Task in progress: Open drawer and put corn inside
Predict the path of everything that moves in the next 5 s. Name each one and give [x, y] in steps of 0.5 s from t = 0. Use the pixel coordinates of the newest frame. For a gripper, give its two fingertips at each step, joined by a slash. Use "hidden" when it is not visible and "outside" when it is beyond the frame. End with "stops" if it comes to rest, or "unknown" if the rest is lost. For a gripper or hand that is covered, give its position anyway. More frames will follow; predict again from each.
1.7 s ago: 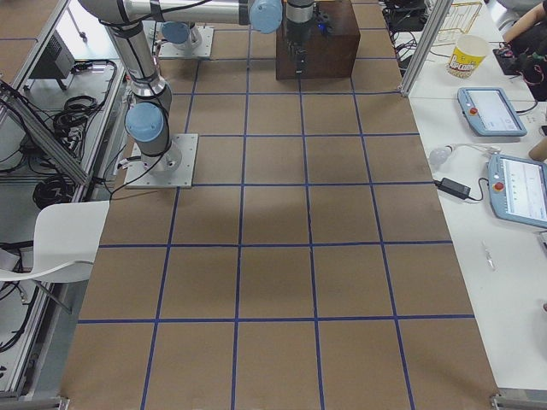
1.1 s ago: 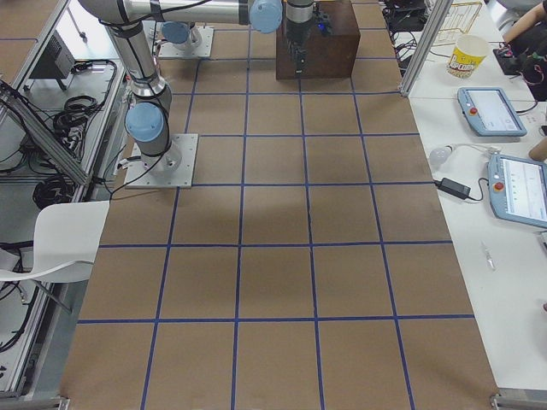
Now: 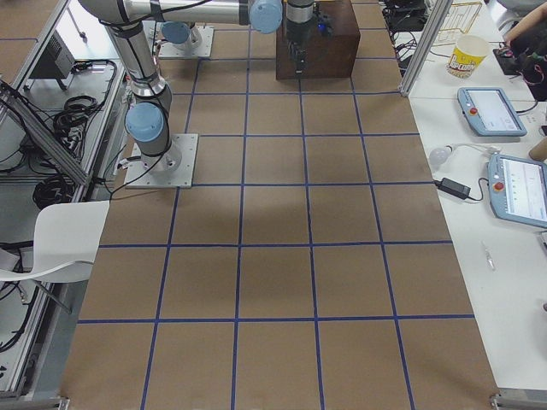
robot's left gripper: outside/[291, 2] outside/[292, 1] outside/[292, 3] outside outside outside outside/[300, 1] [302, 7]/[303, 9] [306, 13]/[306, 14] [306, 15]/[307, 16] [305, 18]/[306, 19]

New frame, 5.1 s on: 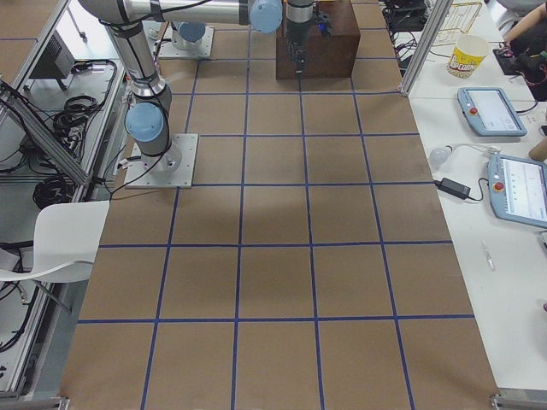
robot's left gripper: [305, 18]/[305, 19] [305, 20]/[305, 21] [305, 21]/[305, 22] [306, 20]/[306, 21] [307, 19]/[306, 21] [308, 18]/[307, 19] [307, 16]/[306, 18] [307, 14]/[305, 17] [307, 11]/[305, 14] stops

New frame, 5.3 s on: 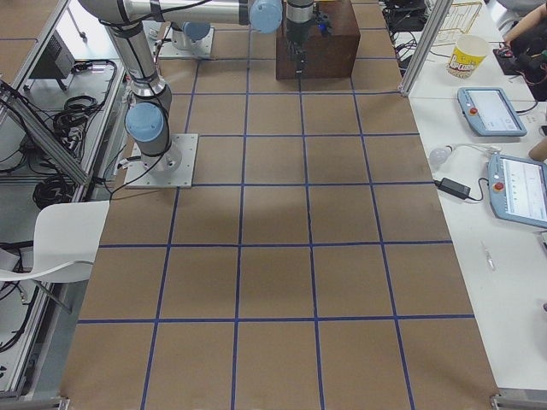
robot's left gripper: [306, 6]/[304, 9] [307, 3]/[305, 7] outside outside outside [290, 2]/[282, 5] [289, 8]/[281, 10] [288, 10]/[280, 12] [288, 11]/[279, 16] [286, 11]/[278, 16] [283, 10]/[279, 12]

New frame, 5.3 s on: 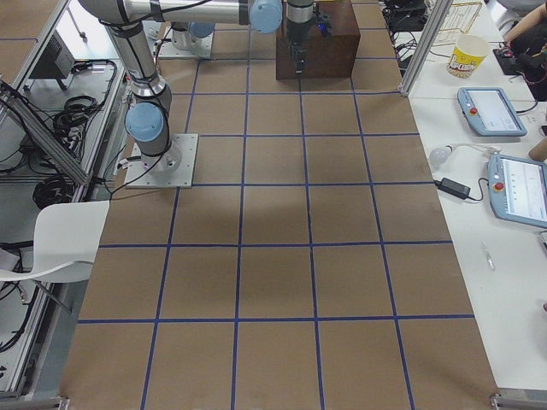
robot's left gripper: [285, 4]/[281, 6] outside outside outside outside [297, 3]/[296, 5] [299, 8]/[299, 10] [300, 11]/[301, 13] [300, 13]/[301, 16] [301, 8]/[302, 14] outside/[303, 4]

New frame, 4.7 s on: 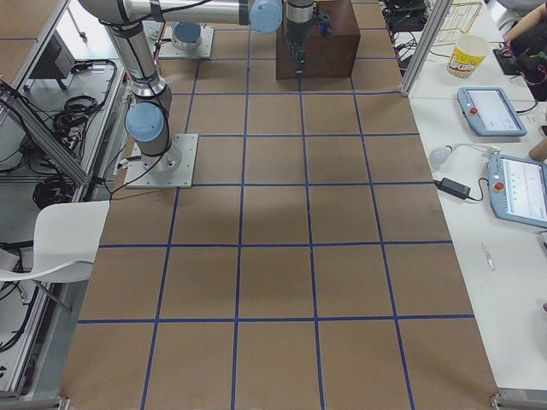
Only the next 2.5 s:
robot's left gripper: [301, 4]/[302, 11] outside outside outside/[302, 1] outside/[294, 7] outside/[286, 7]

